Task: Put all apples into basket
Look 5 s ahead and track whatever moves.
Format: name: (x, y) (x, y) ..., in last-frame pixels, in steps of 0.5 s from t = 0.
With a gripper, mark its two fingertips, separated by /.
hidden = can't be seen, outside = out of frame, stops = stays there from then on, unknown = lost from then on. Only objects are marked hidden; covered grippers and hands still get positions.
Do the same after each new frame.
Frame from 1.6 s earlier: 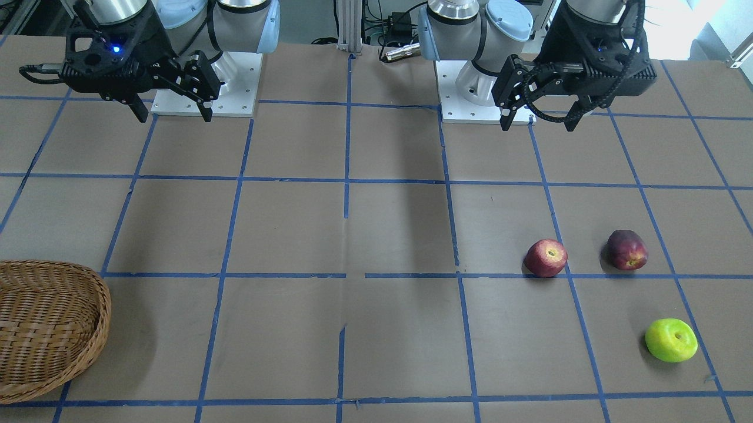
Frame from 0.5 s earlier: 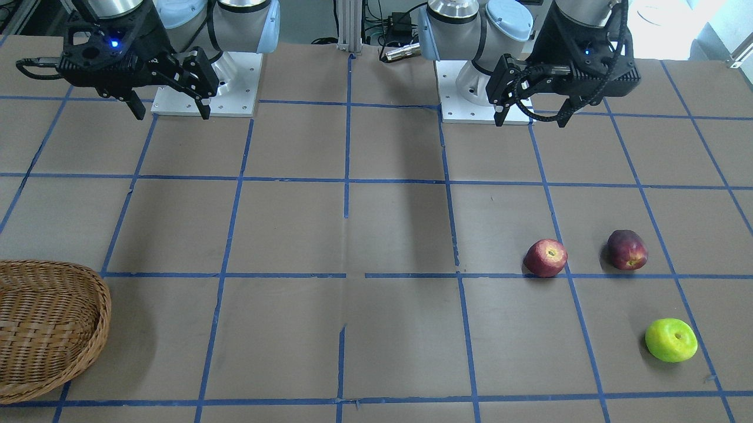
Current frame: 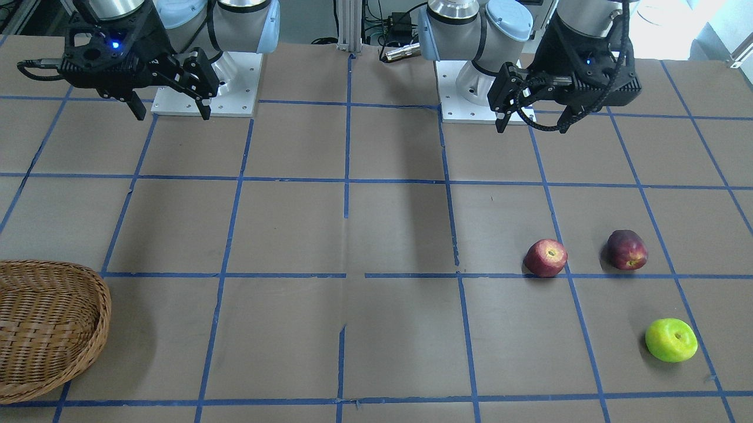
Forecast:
red apple: (546, 257) (546, 257) (546, 257) (546, 257) (546, 257) (546, 257) (545, 257) (543, 257) (539, 258) (528, 258) (493, 261)
robot's left gripper: (556, 133)/(500, 132) (557, 134)/(501, 134) (560, 139)/(504, 139) (573, 144)/(518, 144) (629, 183)/(581, 190) (617, 243)/(576, 252) (598, 267)/(559, 275) (569, 268)/(534, 277) (559, 263)/(525, 272) (558, 262)/(531, 268) (504, 274)/(474, 280)

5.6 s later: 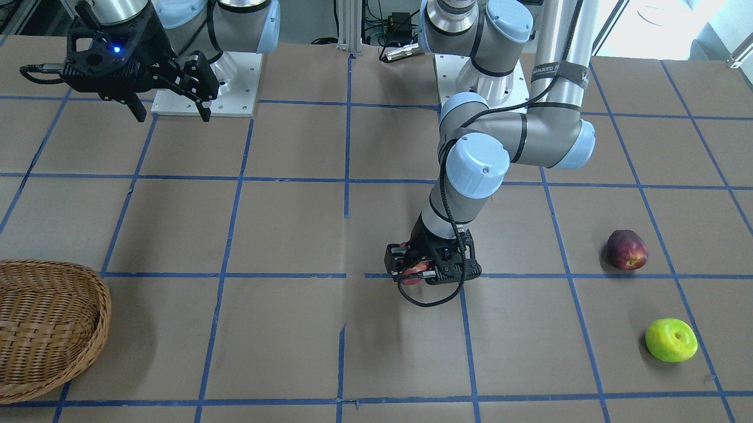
red apple: (414, 268) (369, 268) (357, 268) (349, 269) (347, 269) (347, 269) (347, 269) (347, 269) (346, 270) (344, 271) (283, 272)
dark purple-red apple: (626, 250) (626, 250) (626, 250) (626, 250) (626, 250) (626, 250) (626, 250) (626, 251) (629, 252) (632, 253) (589, 260)
robot's left gripper: (426, 273)/(396, 278) (381, 273)/(351, 278) (368, 267)/(332, 273) (441, 287)/(396, 289) (603, 284)/(558, 288) (682, 258)/(638, 257) (665, 260)/(625, 258) (654, 259)/(616, 256) (638, 252)/(602, 249) (638, 252)/(606, 249) (619, 264)/(586, 264)
robot's right gripper: (206, 119)/(147, 119) (205, 119)/(146, 119) (204, 120)/(145, 120) (208, 119)/(149, 120) (241, 153)/(186, 154) (321, 210)/(271, 206) (362, 241)/(317, 234) (370, 262)/(327, 254) (370, 270)/(328, 262) (365, 276)/(332, 270) (334, 274)/(297, 265)

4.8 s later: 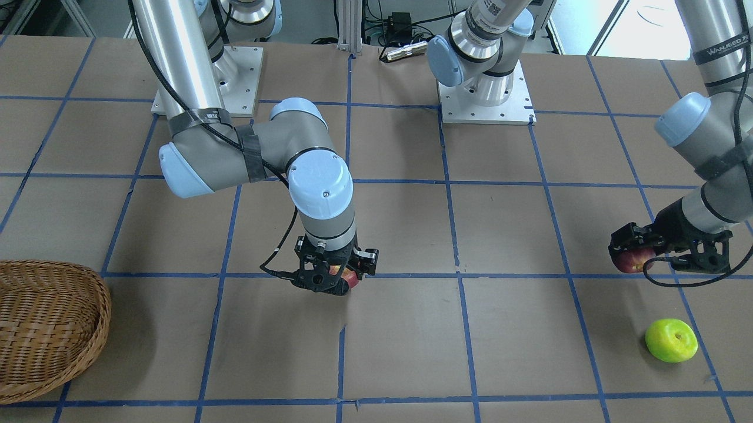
red apple: (344, 271) (206, 273) (80, 274) hidden hidden hidden hidden (0, 322) stops
dark purple-red apple: (633, 254) (532, 269) (438, 282) (409, 282) (380, 281) (354, 281) stops
robot's left gripper: (641, 255)/(608, 253) (569, 276)/(535, 279) (450, 278)/(414, 283) (390, 280)/(356, 287) (371, 278)/(336, 285) (370, 273)/(330, 281) (426, 291)/(383, 298) (583, 314)/(538, 317) (713, 332)/(658, 328) (732, 357)/(681, 354) (713, 355)/(668, 352)
robot's right gripper: (358, 275)/(323, 268) (261, 280)/(222, 271) (94, 280)/(49, 276) outside outside outside (1, 293)/outside (131, 266)/(69, 278) (299, 246)/(247, 257) (356, 250)/(311, 265) (372, 261)/(330, 277)

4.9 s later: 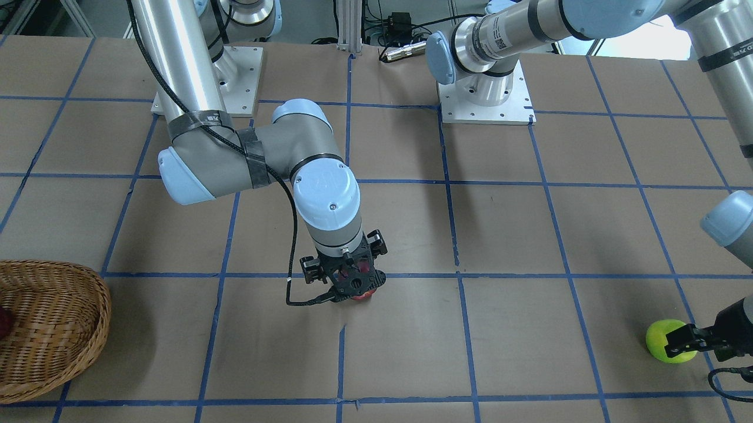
dark purple-red apple: (358, 277) (359, 280) (309, 282) (229, 284) (150, 285) (80, 299) (11, 315) (15, 317) (19, 317) stops
green apple: (671, 340) (673, 340) (642, 334) (590, 323) (539, 312) (452, 301) (362, 290) (343, 282) stops
robot's left gripper: (715, 356)/(669, 353) (694, 345)/(653, 342) (694, 335)/(656, 334) (690, 325)/(654, 326) (573, 309)/(534, 310) (444, 298)/(405, 303) (381, 280)/(345, 289) (359, 267)/(321, 277) (370, 264)/(326, 274) (451, 271)/(401, 281) (585, 245)/(529, 246)
robot's right gripper: (370, 261)/(327, 277) (381, 263)/(340, 278) (382, 276)/(343, 290) (357, 282)/(320, 293) (197, 296)/(151, 297) (70, 298)/(20, 300) (36, 317)/outside (39, 323)/outside (36, 322)/outside (31, 300)/outside (144, 273)/(82, 282)

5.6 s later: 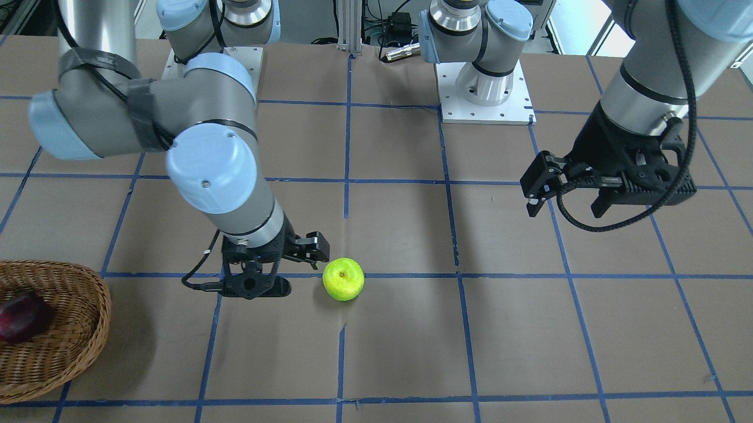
green apple: (342, 278) (342, 278) (343, 281) (345, 283) (328, 282) (274, 280) (153, 279) (67, 296) (55, 310) (61, 310) (68, 310)
robot's left gripper: (591, 214)/(532, 213) (567, 197)/(508, 197) (571, 193)/(512, 193) (591, 181)/(532, 185) (589, 172)/(531, 177) (586, 169)/(529, 174) (586, 167)/(529, 173) (585, 168)/(528, 173) (582, 166)/(525, 172) stops
robot's right gripper: (313, 263)/(262, 264) (364, 271)/(318, 268) (367, 276)/(323, 272) (366, 281)/(324, 277) (356, 284)/(316, 279) (266, 283)/(222, 271) (139, 280)/(89, 272) (81, 305)/(30, 302) (81, 317)/(28, 317) (81, 283)/(21, 284) (162, 194)/(99, 198)

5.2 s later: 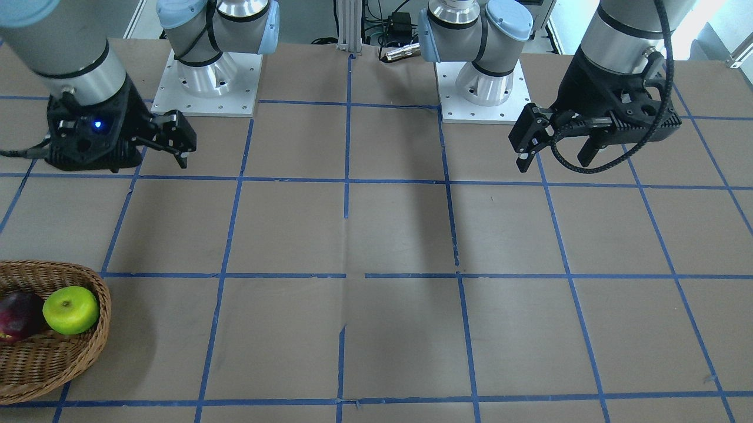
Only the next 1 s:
robot's right gripper: (183, 162)/(120, 166) (206, 100)/(147, 103) (217, 95)/(160, 98)

